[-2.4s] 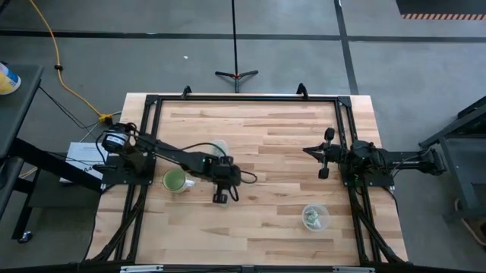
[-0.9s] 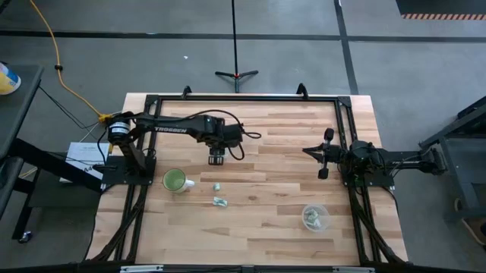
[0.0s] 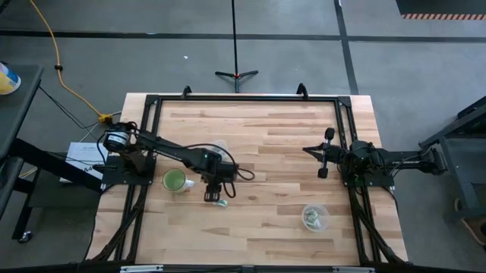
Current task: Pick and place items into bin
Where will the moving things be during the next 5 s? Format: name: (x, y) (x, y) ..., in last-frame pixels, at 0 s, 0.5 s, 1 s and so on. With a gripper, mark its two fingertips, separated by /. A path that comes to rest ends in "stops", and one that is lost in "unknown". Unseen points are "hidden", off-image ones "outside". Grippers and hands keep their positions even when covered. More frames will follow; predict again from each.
robot's left gripper: (220, 181)/(219, 190) (219, 181)/(218, 196) (217, 183)/(217, 192) (209, 174)/(209, 176) (221, 146)/(221, 148) (223, 150)/(224, 159) (227, 187)/(225, 198) (228, 201)/(226, 212) (224, 198)/(222, 208) (225, 197)/(225, 198) (225, 165)/(225, 166)

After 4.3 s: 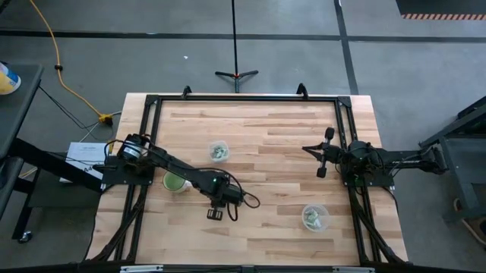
robot's left gripper: (223, 199)/(222, 204) (224, 174)/(224, 177) (226, 156)/(225, 158) (221, 149)/(221, 155) (235, 150)/(235, 156) (206, 153)/(206, 154) (194, 149)/(194, 152) (192, 149)/(192, 153) (192, 152)/(192, 154) stops
robot's right gripper: (302, 148)/(302, 148) (302, 148)/(302, 148) (302, 149)/(302, 148) (302, 149)/(302, 148) (302, 149)/(302, 149) (302, 149)/(302, 149) (302, 149)/(302, 149) (303, 159)/(303, 159) stops

